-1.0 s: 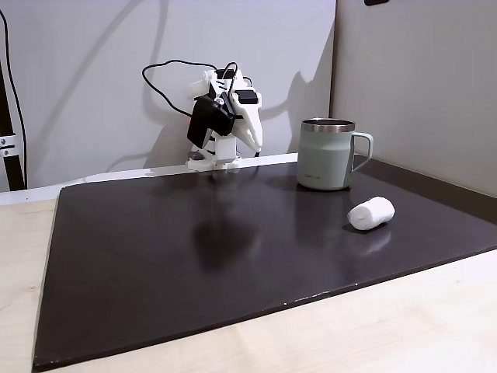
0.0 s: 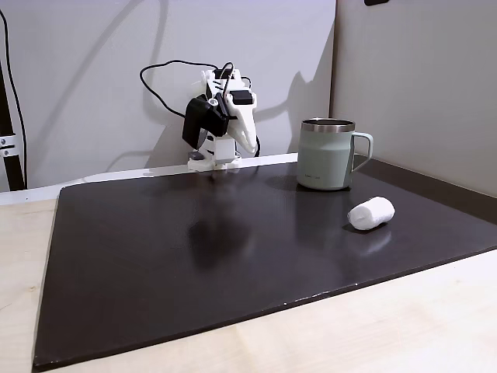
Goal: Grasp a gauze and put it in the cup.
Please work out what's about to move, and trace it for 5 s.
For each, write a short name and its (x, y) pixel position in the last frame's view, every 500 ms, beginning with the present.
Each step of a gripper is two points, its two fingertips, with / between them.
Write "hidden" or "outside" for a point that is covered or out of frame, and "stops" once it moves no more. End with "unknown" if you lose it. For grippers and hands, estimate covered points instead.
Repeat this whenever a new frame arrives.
white gauze roll: (371, 213) (371, 213) (371, 213) (371, 213) (371, 213) (371, 213) (371, 213) (370, 213) (367, 212) (364, 182) (342, 97)
white robot gripper: (251, 152)/(254, 152) (252, 129)/(256, 127) (258, 116)/(264, 112) (287, 141)/(301, 138) (327, 169)/(353, 164) (356, 183)/(386, 173) (359, 208)/(392, 202) (360, 213)/(390, 213) (360, 213)/(379, 216) (358, 184)/(374, 187) (337, 99)/(350, 101)

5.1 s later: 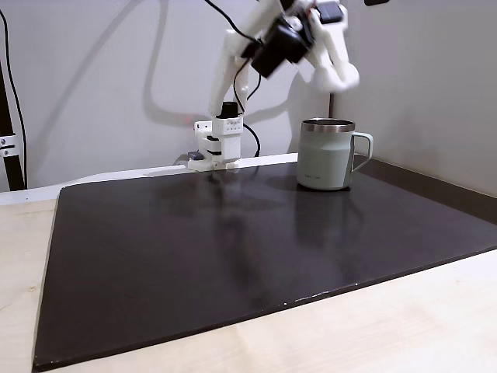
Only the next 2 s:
white gauze roll: (336, 78) (311, 78) (321, 99) (324, 105) hidden
white robot gripper: (332, 79)/(344, 81) (308, 80)/(320, 82) (315, 103)/(330, 103) (319, 110)/(333, 108) (319, 111)/(346, 108)

